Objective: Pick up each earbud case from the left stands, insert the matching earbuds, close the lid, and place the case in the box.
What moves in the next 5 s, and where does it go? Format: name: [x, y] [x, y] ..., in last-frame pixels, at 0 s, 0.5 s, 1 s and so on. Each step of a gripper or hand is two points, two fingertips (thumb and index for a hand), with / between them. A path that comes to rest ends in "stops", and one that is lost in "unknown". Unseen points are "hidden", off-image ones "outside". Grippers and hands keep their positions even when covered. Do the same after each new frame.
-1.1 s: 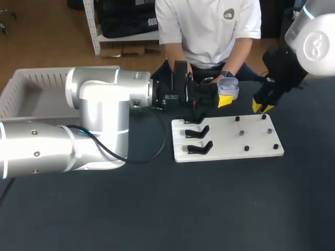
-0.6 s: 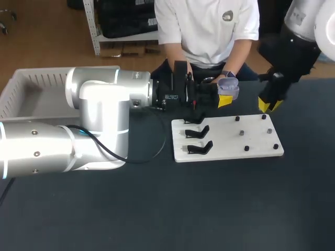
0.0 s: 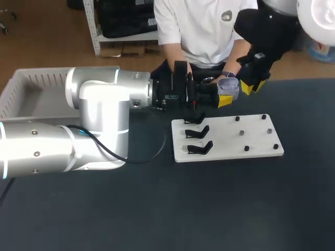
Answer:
lavender earbud: [252, 93] [234, 84] [230, 86] [230, 86] [229, 87] [229, 87] [229, 87] stops
hand on the right: [205, 87]/[205, 94] [206, 87]/[205, 94] [206, 87]/[205, 94] [206, 87]/[206, 94] [207, 87]/[207, 94] [207, 87]/[207, 94] [207, 87]/[206, 94] [203, 84]/[203, 91] [197, 81]/[199, 87] [195, 81]/[197, 87] [197, 84]/[199, 90]
robot's right gripper: [249, 92]/[254, 90] [230, 82]/[235, 80] [226, 84]/[231, 82] [226, 86]/[231, 84] [226, 87]/[230, 85] [225, 87]/[229, 84] [225, 87]/[229, 84] [225, 87]/[229, 84] [226, 88]/[230, 86] stops

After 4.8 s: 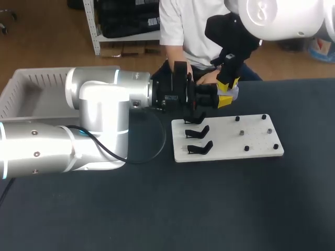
lavender earbud case: [228, 90] [228, 90] [228, 90] [229, 90] [229, 90] [229, 90] [229, 89] [229, 90] [229, 92] [200, 75] [133, 62]
robot's left gripper: [230, 92]/[231, 98] [230, 93]/[231, 98] [230, 92]/[231, 98] [230, 92]/[232, 98] [230, 93]/[232, 98] [230, 92]/[231, 98] [230, 92]/[231, 98] [230, 92]/[231, 98] [230, 92]/[231, 98] [205, 75]/[207, 81] [132, 62]/[135, 67]
robot's right gripper: [225, 90]/[230, 87] [225, 90]/[229, 88] [222, 90]/[230, 86] [222, 90]/[231, 85] [224, 89]/[233, 84] [223, 72]/[233, 67] [225, 69]/[236, 65] [226, 76]/[238, 73] [228, 79]/[241, 76] [255, 70]/[283, 71] [263, 93]/[292, 93]

